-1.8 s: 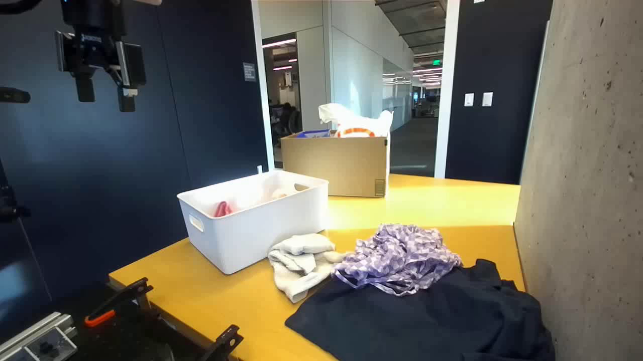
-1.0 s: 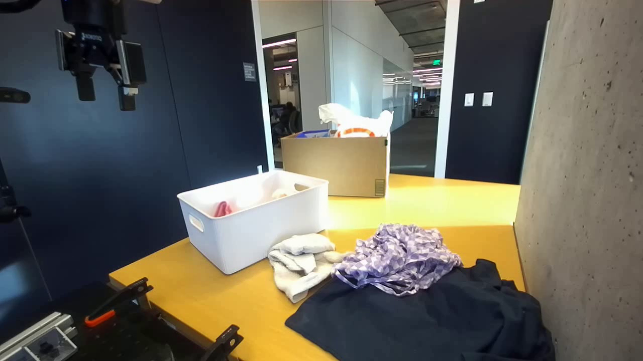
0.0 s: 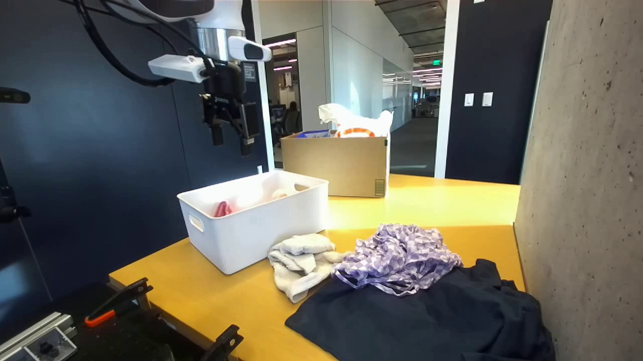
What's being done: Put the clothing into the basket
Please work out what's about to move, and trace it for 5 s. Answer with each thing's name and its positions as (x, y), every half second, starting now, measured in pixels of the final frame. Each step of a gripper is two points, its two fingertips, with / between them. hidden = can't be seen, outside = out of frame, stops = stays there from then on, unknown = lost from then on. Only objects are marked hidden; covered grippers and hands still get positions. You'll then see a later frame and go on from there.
off-white towel: (302, 265) (302, 265) (302, 265) (302, 265) (302, 265) (303, 266) (303, 267) (311, 263) (349, 247) (383, 253) (394, 279)
gripper: (246, 154)/(220, 145) (282, 196)/(259, 183) (287, 198)/(264, 186) (306, 207)/(283, 193) (323, 231)/(301, 217) (321, 255)/(301, 240) (319, 264)/(305, 250) (317, 257)/(313, 253) (349, 221)/(348, 220) (391, 223)/(390, 222) (393, 258)/(392, 256)

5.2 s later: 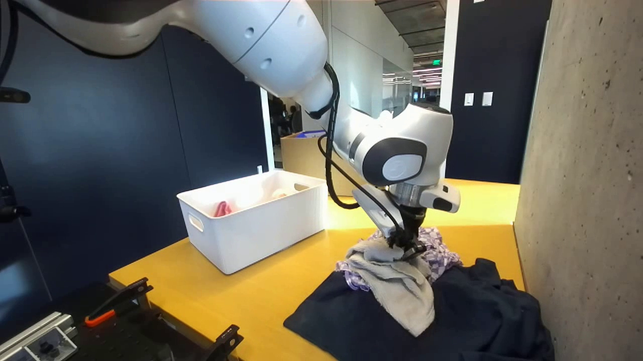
off-white towel: (395, 280) (396, 278) (396, 279) (394, 280) (390, 277) (387, 251) (383, 225) (399, 217) (400, 247) (384, 298) (376, 319)
purple patterned cloth: (399, 262) (399, 262) (399, 262) (399, 261) (398, 259) (394, 254) (389, 249) (387, 248) (389, 252) (388, 257) (383, 260)
gripper: (397, 266)/(391, 259) (417, 257)/(398, 237) (413, 254)/(391, 229) (397, 275)/(377, 251) (391, 279)/(376, 260) (383, 253)/(378, 248) (373, 214)/(369, 211) (399, 199)/(395, 196) (400, 224)/(397, 219) (387, 284)/(385, 278) (383, 307)/(379, 289)

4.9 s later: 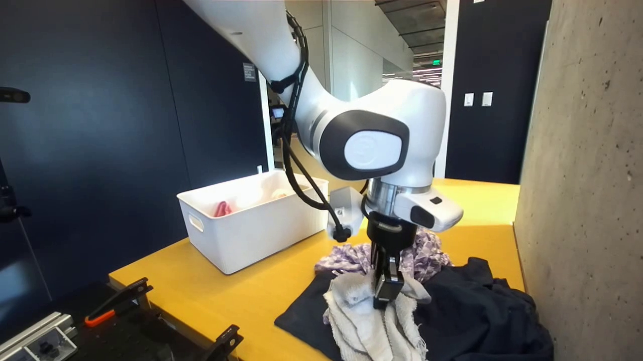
off-white towel: (376, 319) (377, 318) (377, 318) (377, 318) (377, 318) (377, 318) (377, 318) (385, 318) (412, 312) (378, 288) (353, 287)
purple patterned cloth: (383, 261) (384, 260) (384, 260) (384, 260) (384, 260) (384, 260) (384, 260) (384, 260) (382, 258) (340, 257) (302, 259)
dark navy shirt: (423, 316) (423, 316) (423, 316) (423, 316) (423, 316) (423, 316) (423, 316) (427, 316) (444, 309) (387, 276) (348, 282)
gripper: (380, 308)/(377, 295) (420, 284)/(410, 252) (455, 272)/(447, 238) (439, 277)/(445, 249) (461, 285)/(468, 258) (475, 323)/(483, 294) (485, 325)/(488, 303) (491, 310)/(492, 305) (470, 242)/(470, 241) (373, 215)/(373, 214) (328, 231)/(327, 230)

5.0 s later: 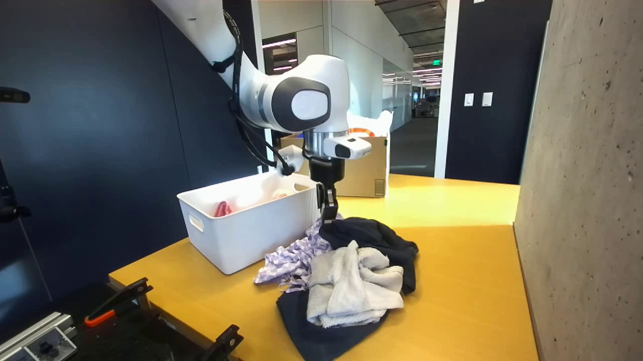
purple patterned cloth: (302, 259) (289, 263) stops
gripper: (328, 231)/(327, 230) (312, 256)/(311, 255) (319, 256)/(313, 247) (318, 255)/(306, 236) (326, 275)/(318, 251) (327, 272)/(318, 249) (339, 272)/(324, 250) (333, 262)/(312, 240) (329, 269)/(307, 242) (334, 264)/(313, 240) (328, 256)/(309, 236)

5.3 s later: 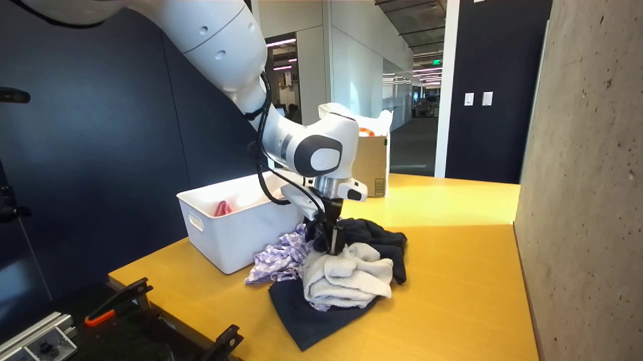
off-white towel: (345, 277) (347, 277) (353, 272) (371, 266) (386, 241) (380, 183) (350, 146) (309, 139) (269, 131) (268, 157) (273, 188)
purple patterned cloth: (289, 259) (290, 257) (300, 253) (321, 248) (341, 231) (344, 176) (322, 137) (286, 127) (249, 118) (250, 154) (257, 197)
dark navy shirt: (340, 278) (341, 277) (347, 272) (365, 264) (392, 243) (401, 209) (386, 204) (363, 226) (340, 248) stops
gripper: (328, 261)/(310, 242) (332, 265)/(316, 248) (336, 260)/(331, 255) (358, 251)/(355, 247) (379, 213)/(376, 210) (383, 143)/(380, 140) (359, 59)/(356, 58) outside (265, 54)/(262, 54) (280, 135)/(277, 134) (278, 180)/(275, 179)

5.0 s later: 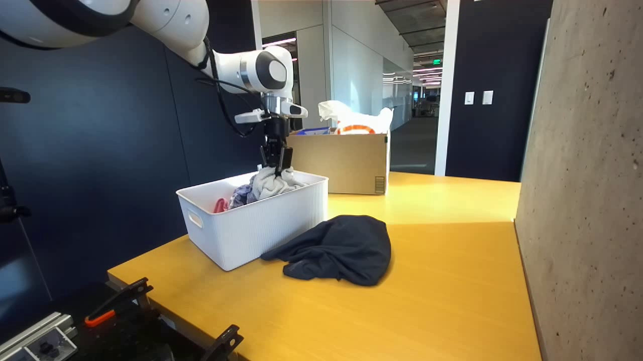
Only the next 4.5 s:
dark navy shirt: (337, 251) (337, 251) (337, 251) (337, 251) (337, 251) (339, 249) (354, 232) (346, 191) (321, 172) (295, 181)
gripper: (278, 180)/(275, 179) (283, 153)/(271, 151) (304, 117)/(289, 116) (348, 172)/(329, 164) (346, 236)/(328, 221) (345, 250)/(334, 239) (359, 204)/(357, 202) (351, 120)/(349, 119) (275, 100)/(273, 99) (237, 125)/(235, 125)

